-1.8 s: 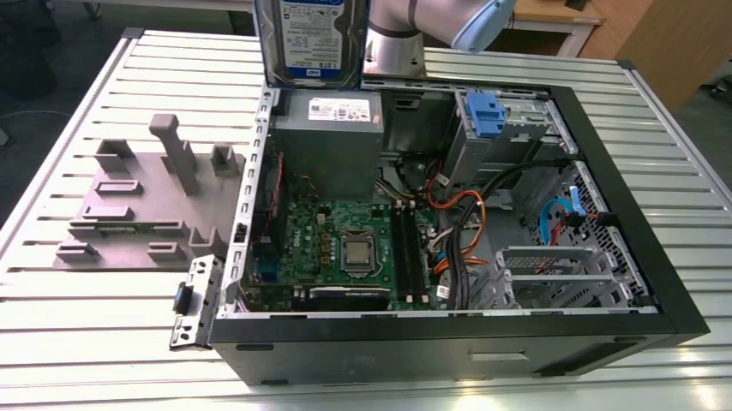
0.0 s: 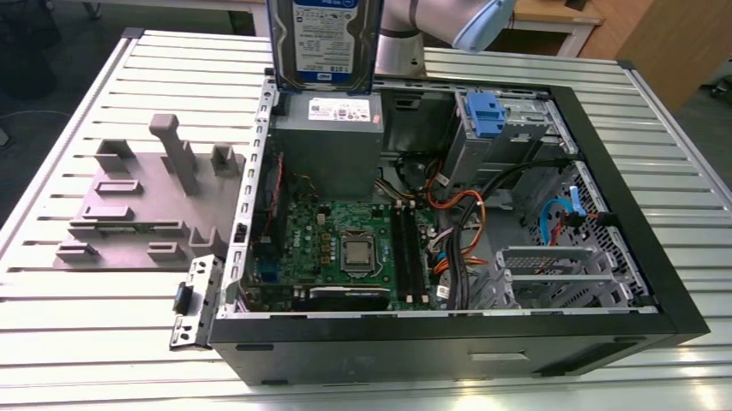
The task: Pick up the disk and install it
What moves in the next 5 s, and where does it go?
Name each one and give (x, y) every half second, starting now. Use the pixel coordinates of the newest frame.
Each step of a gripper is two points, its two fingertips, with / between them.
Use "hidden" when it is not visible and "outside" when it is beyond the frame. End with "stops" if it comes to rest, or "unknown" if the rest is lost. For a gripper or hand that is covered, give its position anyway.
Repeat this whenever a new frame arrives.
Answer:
hard disk in blue caddy: (325, 37) (325, 37) (325, 38) (325, 43) (328, 45) (335, 47) (350, 48) (358, 49) (363, 51) (363, 56) (364, 62)
gripper: outside outside outside outside/(289, 4) outside/(289, 7) outside/(299, 8) outside/(314, 9) outside/(326, 10) outside/(328, 13) (328, 4)/(328, 22) (328, 11)/(328, 29)

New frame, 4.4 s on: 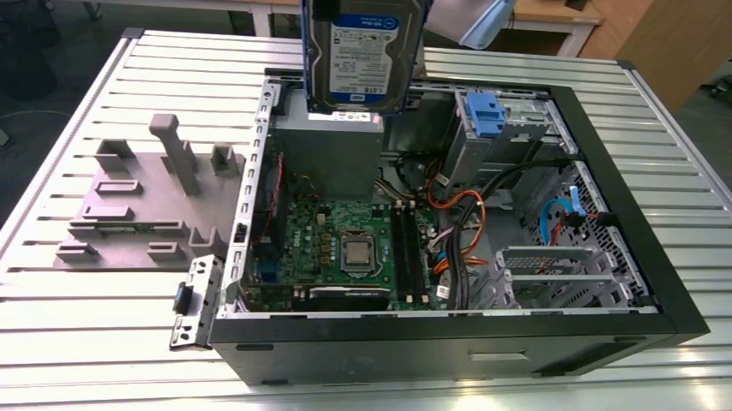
hard disk in blue caddy: (363, 55) (363, 61) (373, 63) (388, 64) (398, 65) (405, 69) (408, 75) (420, 79) (433, 82) (446, 85) (446, 86)
gripper: (328, 2)/(328, 20) (328, 10)/(327, 28) (334, 12)/(335, 30) (353, 13)/(354, 31) (365, 15)/(367, 33) (371, 18)/(373, 36) (373, 27)/(375, 46) (382, 32)/(385, 52) (403, 36)/(407, 55) (412, 37)/(416, 57) (412, 38)/(416, 57)

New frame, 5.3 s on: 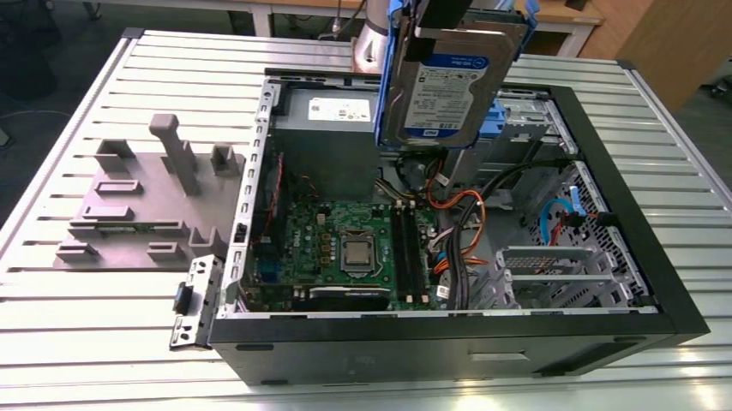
hard disk in blue caddy: (446, 87) (447, 88) (447, 89) (447, 90) (447, 90) (448, 92) (448, 94) (448, 97) (451, 97) (454, 98) (457, 103)
gripper: (412, 39)/(417, 58) (413, 40)/(417, 59) (413, 41)/(417, 61) (413, 42)/(417, 62) (413, 42)/(417, 62) (414, 43)/(418, 63) (414, 46)/(418, 66) (415, 49)/(419, 69) (416, 50)/(420, 71) (421, 50)/(426, 71) (422, 51)/(427, 72)

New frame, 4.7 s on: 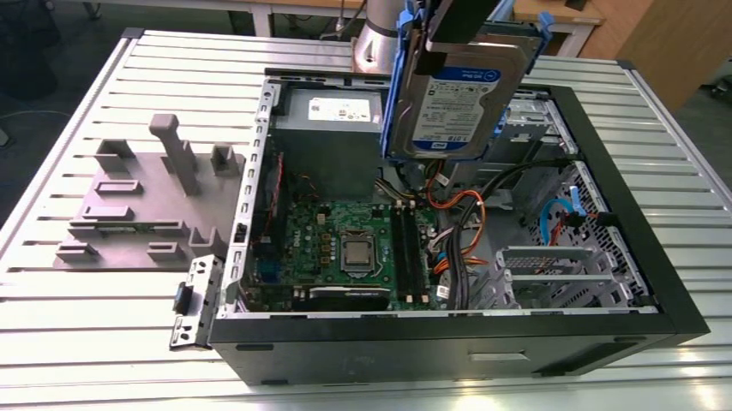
hard disk in blue caddy: (455, 98) (457, 105) (460, 113) (462, 120) (463, 125) (464, 127) (464, 128) (465, 130) (465, 133) stops
gripper: (422, 51)/(427, 71) (423, 53)/(427, 74) (425, 63)/(430, 85) (427, 72)/(432, 95) (428, 80)/(433, 103) (428, 82)/(434, 105) (428, 82)/(434, 106) (429, 83)/(434, 107) (429, 83)/(434, 107) (429, 86)/(435, 111) (430, 91)/(436, 115)

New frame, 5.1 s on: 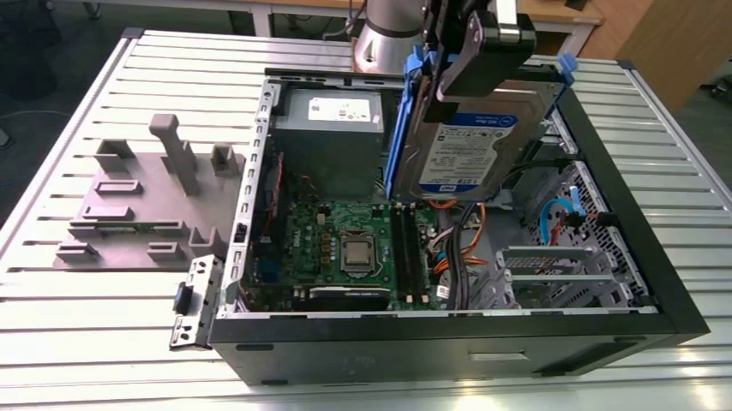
hard disk in blue caddy: (467, 138) (474, 140) (482, 143) (489, 145) (496, 147) (497, 151) (498, 154) (499, 157) (500, 159) (511, 162) (522, 167)
gripper: (431, 92)/(436, 116) (442, 93)/(448, 118) (454, 94)/(461, 119) (459, 96)/(466, 120) (461, 102)/(468, 127) (462, 107)/(469, 133) (463, 110)/(470, 136) (463, 110)/(470, 136) (464, 111)/(471, 137) (471, 117)/(479, 143) (486, 121)/(495, 148)

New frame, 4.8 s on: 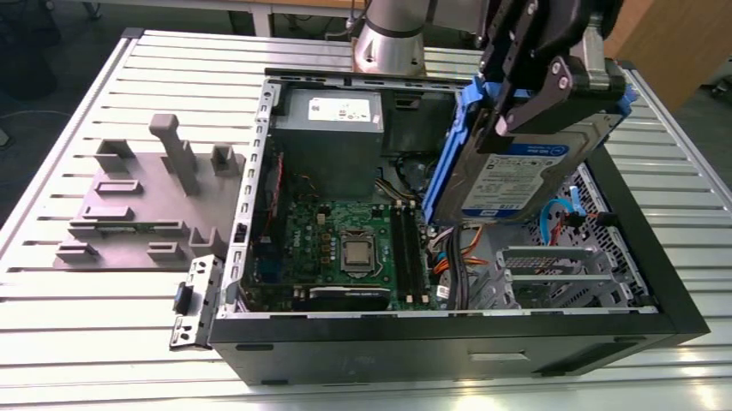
hard disk in blue caddy: (518, 164) (527, 171) (537, 178) (546, 185) (554, 191) (556, 194) (558, 196) (560, 199) (566, 200) (575, 201) (584, 203)
gripper: (481, 119)/(489, 146) (491, 127)/(500, 154) (496, 138)/(506, 167) (509, 144)/(520, 173) (521, 147)/(532, 176) (525, 153)/(536, 182) (526, 155)/(538, 184) (526, 155)/(538, 184) (531, 156)/(542, 184) (543, 157)/(555, 186) (552, 158)/(565, 187)

